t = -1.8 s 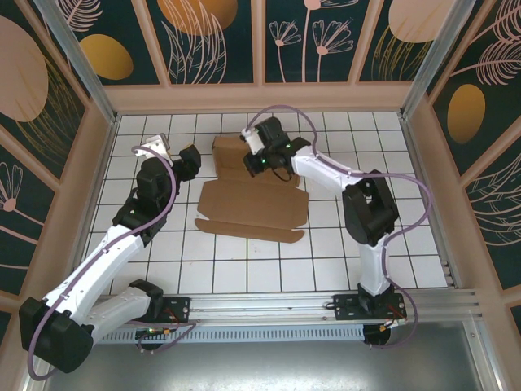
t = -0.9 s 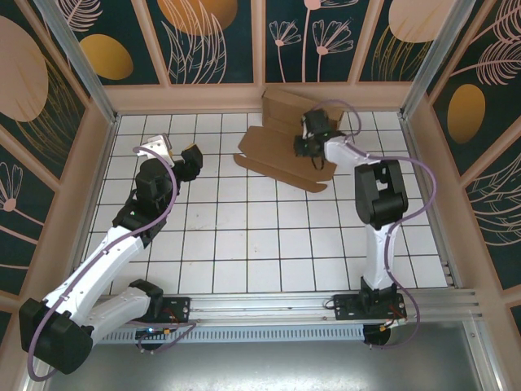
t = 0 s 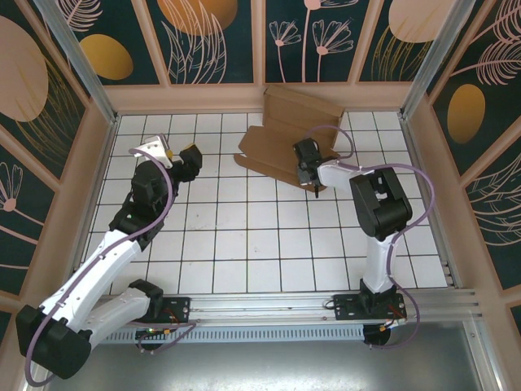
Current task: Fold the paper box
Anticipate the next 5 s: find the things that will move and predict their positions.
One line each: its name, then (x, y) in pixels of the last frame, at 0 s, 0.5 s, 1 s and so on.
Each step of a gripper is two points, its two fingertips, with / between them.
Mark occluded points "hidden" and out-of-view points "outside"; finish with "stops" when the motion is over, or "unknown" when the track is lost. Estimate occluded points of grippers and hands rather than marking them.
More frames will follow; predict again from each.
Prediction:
brown cardboard box: (290, 140) (269, 150) (262, 157) (260, 160) (261, 157) (280, 155) (258, 152) (259, 152) (259, 152) (262, 150) (265, 150)
robot's left gripper: (171, 151)/(192, 145) (171, 151)/(192, 145) (170, 152)/(190, 145) (171, 152)/(191, 146) (171, 152)/(191, 146) (172, 152)/(192, 146) (172, 152)/(192, 146) (172, 153)/(192, 146) (176, 154)/(196, 148) (178, 154)/(198, 148) (180, 158)/(203, 151)
robot's right gripper: (313, 173)/(313, 173) (262, 189)/(262, 189) (212, 145)/(229, 139) (266, 138)/(285, 130) (286, 139)/(296, 134) (316, 148)/(321, 148) (263, 185)/(277, 183) (286, 156)/(301, 150) (298, 160)/(308, 156) (303, 163)/(305, 162) (303, 174)/(319, 171)

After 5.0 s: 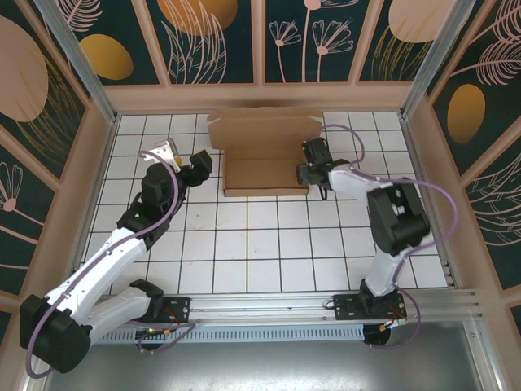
brown cardboard box: (265, 150) (265, 150) (265, 150) (265, 150) (265, 148) (264, 143) (255, 138) (252, 138) (254, 146) (252, 160) (249, 169)
robot's left gripper: (181, 158)/(203, 151) (195, 158)/(217, 154) (187, 130)/(206, 138) (195, 119)/(208, 132) (204, 118)/(213, 129) (217, 124)/(217, 124) (214, 118)/(214, 118) (210, 120)/(211, 120) (212, 129)/(213, 128) (209, 142)/(210, 142) (206, 154)/(207, 153)
robot's right gripper: (303, 174)/(319, 171) (302, 131)/(317, 127) (328, 131)/(339, 122) (319, 129)/(327, 118) (309, 130)/(314, 123) (308, 127)/(309, 127) (300, 124)/(300, 124) (293, 116)/(293, 116) (295, 129)/(295, 130) (294, 145)/(295, 145) (292, 159)/(293, 159)

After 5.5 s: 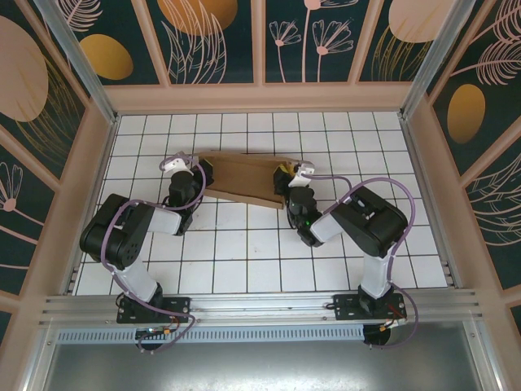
robot's left gripper: (205, 163)/(207, 161) (203, 162)/(206, 160) (203, 160)/(205, 159) (202, 180)/(203, 179) (201, 180)/(205, 178) (192, 184)/(200, 178) (173, 139)/(185, 134) (206, 131)/(213, 128) (211, 160)/(217, 156) (186, 151)/(198, 144) (203, 166)/(212, 159)
robot's right gripper: (282, 165)/(288, 166) (277, 163)/(285, 164) (275, 158)/(282, 160) (275, 181)/(284, 182) (297, 183)/(308, 183) (316, 151)/(326, 152) (304, 130)/(315, 133) (257, 137)/(269, 137) (260, 174)/(272, 174) (273, 167)/(288, 169) (275, 172)/(289, 175)

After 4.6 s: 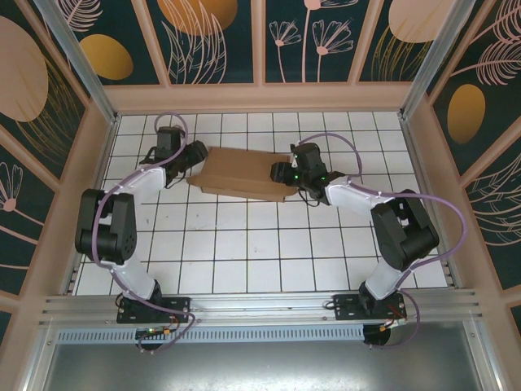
brown cardboard box: (245, 173) (250, 175) (254, 177) stops
robot's left gripper: (190, 156)/(202, 149) (205, 167)/(213, 160) (213, 170)/(216, 166) (213, 176)/(217, 171) (212, 175)/(217, 170) (201, 165)/(210, 158) (200, 182)/(211, 175) (207, 179)/(212, 175) (209, 173)/(212, 172) stops
robot's right gripper: (275, 170)/(289, 172) (276, 172)/(290, 175) (281, 171)/(295, 174) (282, 171)/(296, 174) (280, 172)/(296, 172) (280, 163)/(296, 163) (284, 178)/(299, 180) (283, 179)/(296, 180) (299, 170)/(311, 177) (290, 176)/(306, 179) (256, 188)/(265, 167)

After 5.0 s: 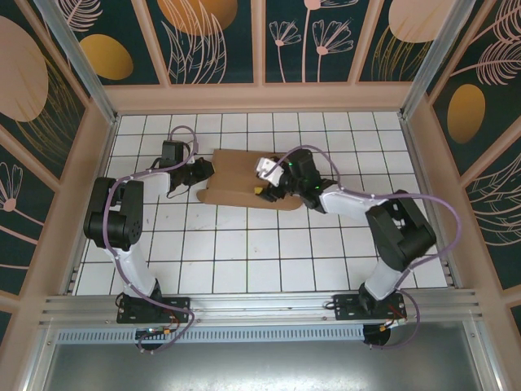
brown cardboard box: (252, 179) (252, 179) (252, 175) (252, 175) (251, 172) (250, 170) (265, 182) (271, 191) (267, 192) (265, 194) (260, 192)
robot's left gripper: (211, 171)/(213, 170) (211, 171)/(212, 170) (211, 170)/(211, 169) (211, 170)/(212, 169) (211, 170)/(212, 169) (211, 169)/(212, 169) (219, 170)/(220, 170) (233, 176)/(233, 176) (228, 175)/(228, 175) (229, 175)/(229, 175) (225, 173)/(225, 173)
robot's right gripper: (257, 188)/(265, 167) (229, 198)/(232, 177) (228, 191)/(230, 181) (233, 192)/(236, 178) (262, 194)/(265, 175) (270, 187)/(271, 179) (286, 146)/(296, 139) (313, 149)/(338, 157) (319, 168)/(333, 183) (302, 188)/(311, 201) (300, 188)/(304, 201)

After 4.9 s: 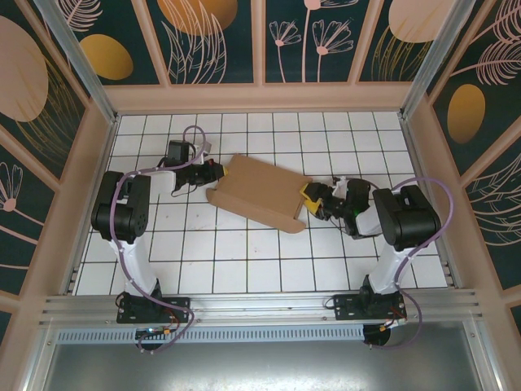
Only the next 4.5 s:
brown cardboard box: (260, 192) (260, 190) (260, 188) (261, 187) (263, 182) (261, 176) (259, 171) (260, 172) (263, 177) (266, 182)
robot's left gripper: (226, 173)/(226, 173) (224, 173)/(224, 173) (222, 173)/(222, 173) (210, 163)/(217, 161) (238, 175)/(248, 186) (242, 178)/(247, 193) (249, 174)/(249, 192) (247, 164)/(248, 184) (247, 169)/(246, 180) (251, 168)/(252, 184)
robot's right gripper: (301, 190)/(304, 201) (302, 184)/(313, 198) (289, 184)/(298, 196) (292, 182)/(296, 191) (294, 179)/(295, 189) (294, 173)/(294, 183) (294, 169)/(293, 180) (290, 166)/(288, 177) (289, 164)/(287, 181) (318, 150)/(324, 171)

